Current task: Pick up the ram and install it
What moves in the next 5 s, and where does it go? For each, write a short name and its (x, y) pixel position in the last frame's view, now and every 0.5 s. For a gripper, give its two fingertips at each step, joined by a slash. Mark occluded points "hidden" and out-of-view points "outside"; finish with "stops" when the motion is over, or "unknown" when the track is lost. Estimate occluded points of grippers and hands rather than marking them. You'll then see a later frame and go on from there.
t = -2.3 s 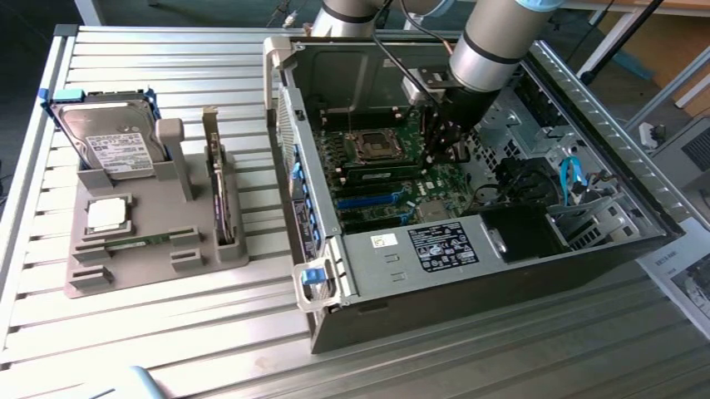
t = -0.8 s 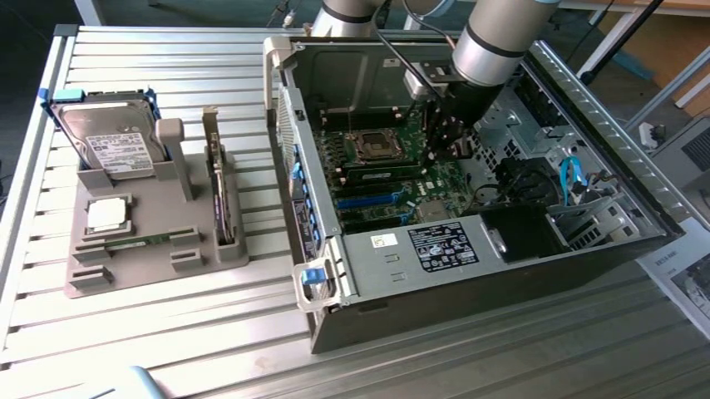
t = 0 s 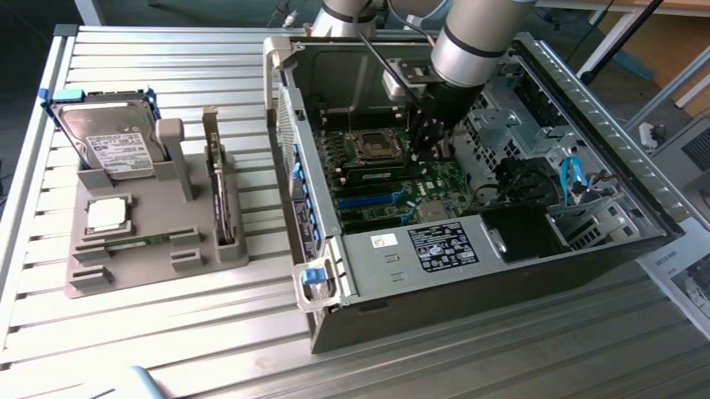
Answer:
black robot gripper: (409, 162)/(414, 162) (399, 162)/(403, 162) (392, 163)/(397, 163) (389, 164)/(393, 164) (388, 165)/(392, 165) (388, 166)/(392, 166) (387, 167)/(392, 167) stops

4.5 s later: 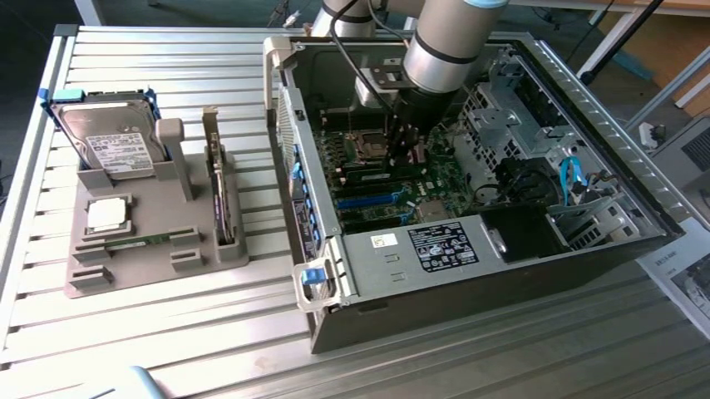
black robot gripper: (387, 167)/(392, 167) (382, 167)/(386, 167) (376, 166)/(381, 166) (371, 165)/(375, 165) (360, 165)/(364, 165) (350, 166)/(355, 166) stops

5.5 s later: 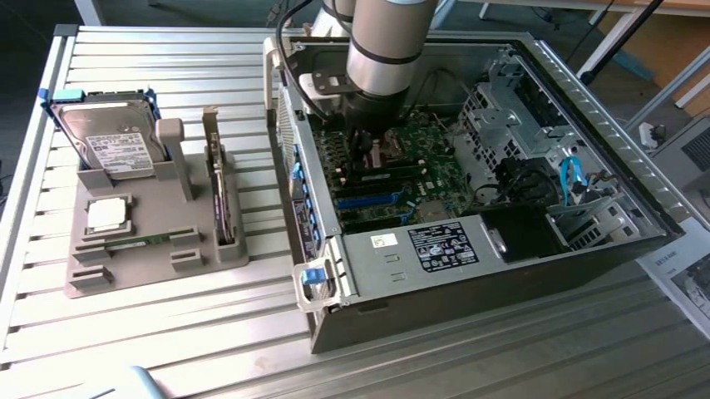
black robot gripper: (347, 171)/(352, 171) (348, 169)/(352, 169) (348, 167)/(353, 167) (349, 165)/(353, 165) (349, 163)/(354, 163) (350, 161)/(354, 161) (351, 159)/(356, 159) (355, 158)/(359, 158) (358, 158)/(362, 158) (361, 157)/(366, 157) (368, 156)/(372, 156)

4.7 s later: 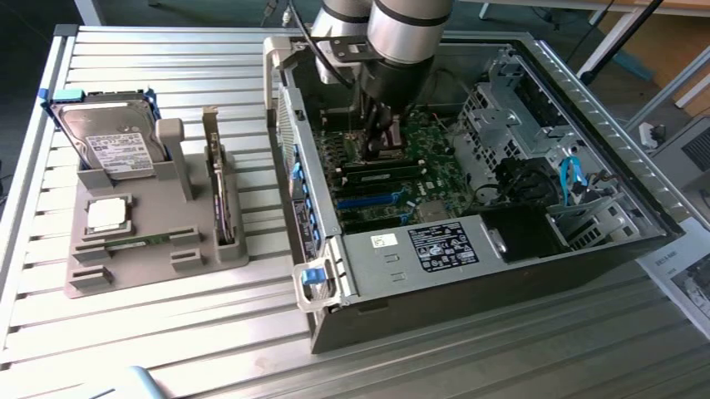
black robot gripper: (363, 156)/(367, 156) (371, 155)/(375, 155) (379, 155)/(384, 155) (387, 154)/(392, 154) (396, 153)/(400, 153) (405, 152)/(409, 152) (410, 152)/(414, 152) (411, 151)/(416, 151) (413, 147)/(418, 147) (416, 143)/(420, 143) (418, 138)/(422, 138)

